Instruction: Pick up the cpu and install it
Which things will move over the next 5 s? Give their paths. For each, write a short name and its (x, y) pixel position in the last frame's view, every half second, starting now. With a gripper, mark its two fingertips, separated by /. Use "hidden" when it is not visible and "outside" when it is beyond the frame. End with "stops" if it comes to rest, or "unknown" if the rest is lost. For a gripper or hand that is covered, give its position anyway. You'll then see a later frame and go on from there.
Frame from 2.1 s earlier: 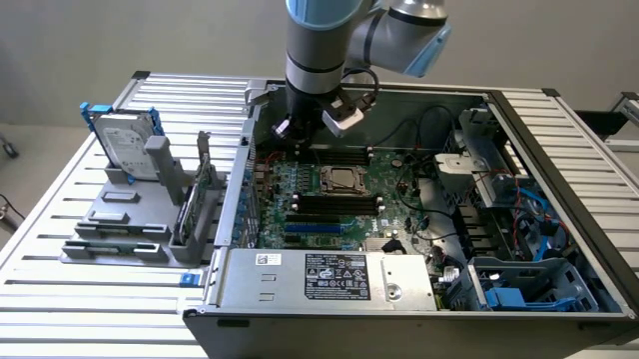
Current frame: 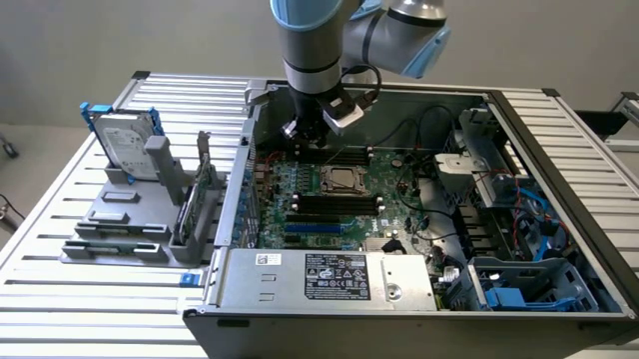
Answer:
gripper: (320, 145)/(321, 145) (323, 146)/(323, 146) (323, 150)/(323, 149) (324, 152)/(324, 152) (324, 154)/(324, 153) stops

